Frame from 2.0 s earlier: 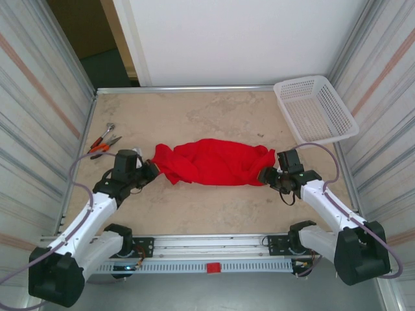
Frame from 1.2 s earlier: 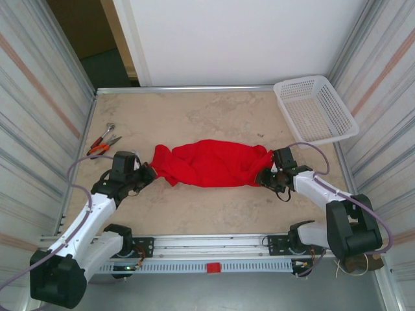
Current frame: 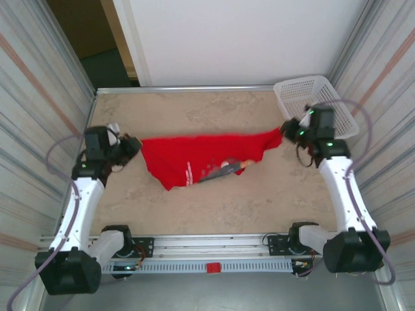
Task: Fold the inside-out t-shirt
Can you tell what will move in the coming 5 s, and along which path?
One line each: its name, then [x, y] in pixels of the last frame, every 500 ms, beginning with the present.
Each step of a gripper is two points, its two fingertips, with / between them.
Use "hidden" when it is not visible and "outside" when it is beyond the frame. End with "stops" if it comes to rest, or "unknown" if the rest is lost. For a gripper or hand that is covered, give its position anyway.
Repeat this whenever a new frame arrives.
red t-shirt: [206, 157] [217, 124] [206, 112] [198, 93] [213, 47] [217, 127] [217, 153] [217, 151] [216, 148] [215, 146] [214, 144]
robot's left gripper: [141, 144]/[141, 144] [122, 88]/[122, 88] [92, 40]/[92, 40] [122, 33]/[122, 33] [104, 17]/[104, 17] [142, 158]/[142, 158] [143, 182]/[143, 182] [138, 177]/[138, 177] [137, 162]/[137, 162] [131, 152]/[138, 145] [141, 185]/[149, 177]
robot's right gripper: [282, 128]/[282, 128] [315, 87]/[315, 87] [341, 38]/[341, 38] [282, 26]/[282, 26] [307, 25]/[307, 25] [264, 172]/[264, 172] [269, 190]/[269, 190] [265, 177]/[265, 177] [262, 152]/[262, 152] [248, 161]/[257, 163] [240, 185]/[253, 184]

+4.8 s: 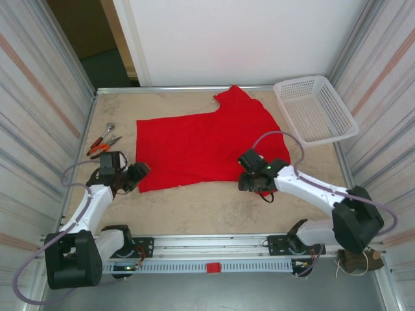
robot's left gripper: [140, 178]/[148, 170] [142, 188]/[150, 180] [145, 182]/[145, 182] [133, 176]/[133, 176] [132, 178]/[132, 178] [131, 179]/[133, 177] [124, 165]/[132, 157] [129, 164]/[137, 158] [136, 162]/[137, 162] [130, 151]/[130, 151] [123, 163]/[133, 156]
robot's right gripper: [244, 184]/[256, 184] [244, 184]/[254, 183] [263, 174]/[263, 174] [287, 165]/[287, 165] [269, 142]/[269, 142] [265, 136]/[276, 138] [269, 162]/[280, 165] [272, 172]/[281, 176] [276, 176]/[276, 176] stops

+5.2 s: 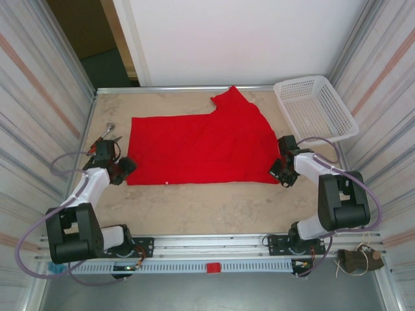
red t-shirt: [208, 143] [208, 143] [209, 156] [209, 156] [209, 156] [209, 156] [209, 156] [209, 156] [215, 160] [219, 163] [219, 163]
robot's left gripper: [125, 175]/[133, 167] [134, 181]/[134, 181] [127, 199]/[132, 191] [124, 172]/[133, 164] [130, 175]/[139, 167] [130, 177]/[139, 169] [130, 178]/[139, 171] [130, 178]/[139, 170] [130, 184]/[139, 176] [124, 163]/[135, 155] [136, 128]/[147, 122]
robot's right gripper: [277, 178]/[277, 178] [279, 175]/[279, 175] [281, 185]/[287, 189] [266, 145]/[273, 147] [255, 145]/[261, 147] [257, 145]/[257, 145] [256, 131]/[262, 133] [254, 143]/[260, 145] [265, 155]/[272, 158] [260, 129]/[269, 133] [251, 101]/[263, 105]

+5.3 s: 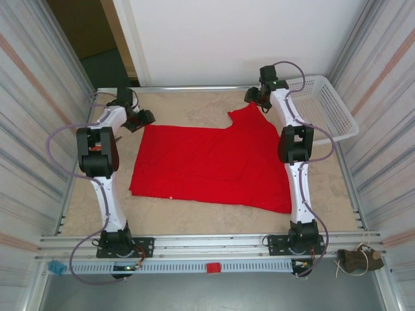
red t-shirt: [219, 163] [219, 163] [219, 163] [217, 156] [215, 163] [214, 170] stops
robot's left gripper: [142, 127]/[152, 122] [143, 127]/[154, 122] [151, 124]/[151, 124] [144, 117]/[144, 116] [139, 128]/[139, 128] [134, 143]/[134, 143] [135, 149]/[136, 149] [136, 149]/[136, 149] [130, 149]/[138, 143] [145, 148]/[153, 142] [145, 157]/[152, 151]
robot's right gripper: [249, 100]/[261, 104] [250, 105]/[258, 109] [250, 108]/[250, 108] [258, 89]/[258, 89] [262, 113]/[262, 113] [262, 138]/[262, 138] [268, 157]/[268, 157] [264, 174]/[268, 176] [265, 164]/[277, 168] [245, 166]/[257, 168] [235, 163]/[245, 164]

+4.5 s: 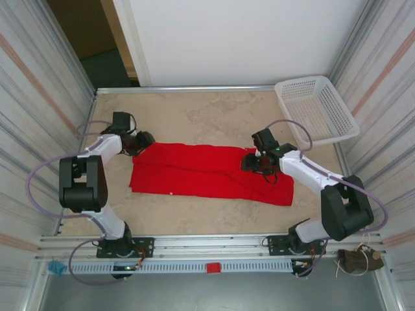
robot's left gripper: [145, 148]/[153, 142] [145, 157]/[152, 151] [145, 157]/[152, 151] [145, 157]/[152, 151] [145, 157]/[152, 151] [145, 156]/[152, 151] [136, 137]/[144, 131] [134, 145]/[143, 139] [143, 146]/[150, 141] [144, 146]/[150, 142] [136, 145]/[136, 145]
robot's right gripper: [245, 166]/[257, 168] [235, 163]/[245, 164] [235, 170]/[235, 170] [242, 168]/[253, 170] [258, 180]/[268, 182] [260, 184]/[269, 187] [284, 149]/[292, 154] [277, 150]/[285, 155] [274, 149]/[282, 154] [270, 154]/[279, 158] [269, 151]/[269, 151]

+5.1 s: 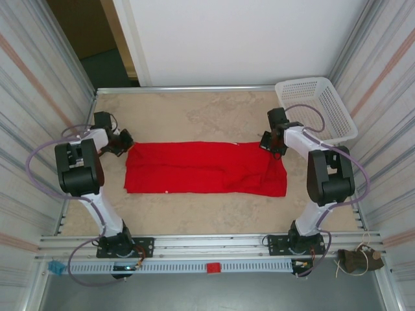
robot's left gripper: [133, 145]/[133, 145] [125, 137]/[133, 130] [140, 152]/[148, 145] [140, 153]/[149, 146] [139, 151]/[148, 143] [139, 147]/[147, 140] [141, 151]/[149, 144] [139, 161]/[147, 152] [142, 154]/[150, 146] [140, 158]/[148, 150] [141, 147]/[150, 139]
robot's right gripper: [269, 148]/[269, 148] [264, 142]/[272, 145] [251, 168]/[261, 171] [253, 177]/[260, 178] [253, 168]/[253, 168] [255, 186]/[255, 186] [269, 158]/[279, 164] [273, 158]/[286, 166] [255, 141]/[258, 143] [266, 143]/[270, 146] [265, 136]/[281, 145]

